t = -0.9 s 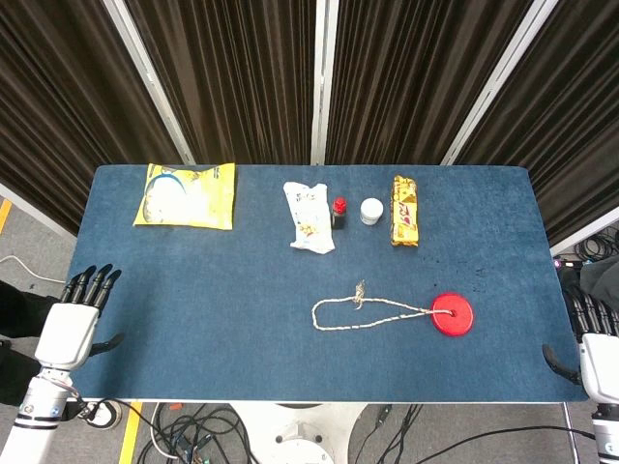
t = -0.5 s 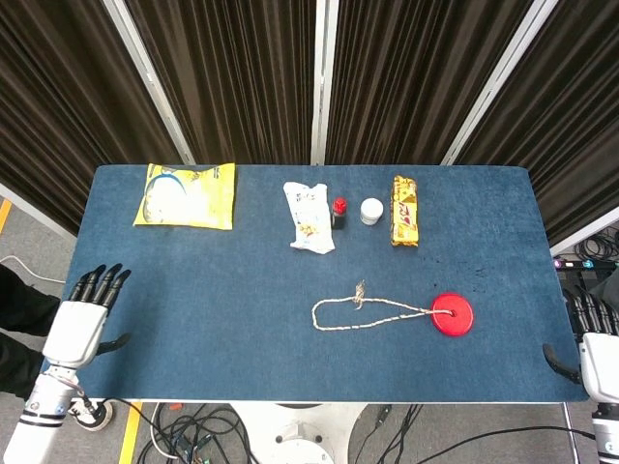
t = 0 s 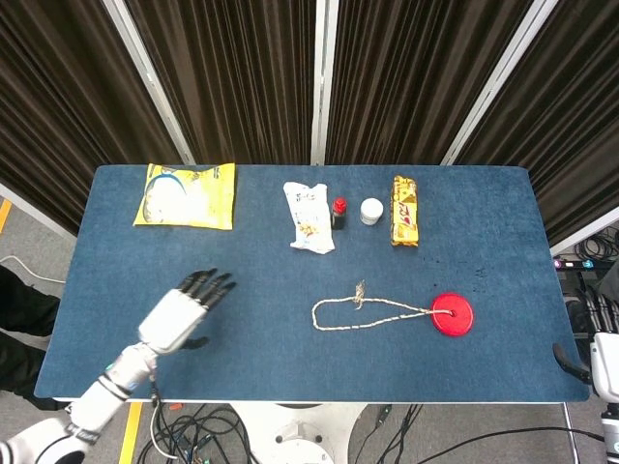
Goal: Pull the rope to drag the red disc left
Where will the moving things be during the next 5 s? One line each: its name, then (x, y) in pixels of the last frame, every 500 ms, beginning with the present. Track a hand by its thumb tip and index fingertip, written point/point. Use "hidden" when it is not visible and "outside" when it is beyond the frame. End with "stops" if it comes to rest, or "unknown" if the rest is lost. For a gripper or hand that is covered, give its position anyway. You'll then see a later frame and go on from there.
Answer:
red disc: (452, 314) (452, 314) (452, 314) (446, 314) (419, 315) (408, 315) (287, 304) (193, 283) stops
knotted beige rope: (372, 311) (372, 311) (372, 311) (368, 312) (348, 318) (338, 315) (215, 279) (129, 265) (153, 267) (161, 265) (168, 264)
left robot hand: (208, 339)/(235, 283) (290, 361)/(341, 323) (294, 355)/(345, 320) (287, 349)/(336, 316) (277, 343)/(323, 309) (278, 318)/(296, 301) (156, 276)/(162, 265) (80, 264)/(84, 252) (125, 265)/(125, 247) (118, 287)/(118, 250) (111, 310)/(112, 254)
right robot hand: (555, 344)/(578, 290) (568, 343)/(593, 288) (574, 342)/(602, 288) (575, 342)/(602, 288) (570, 342)/(595, 288) (566, 342)/(590, 288) (559, 342)/(583, 287) (551, 342)/(573, 287) stops

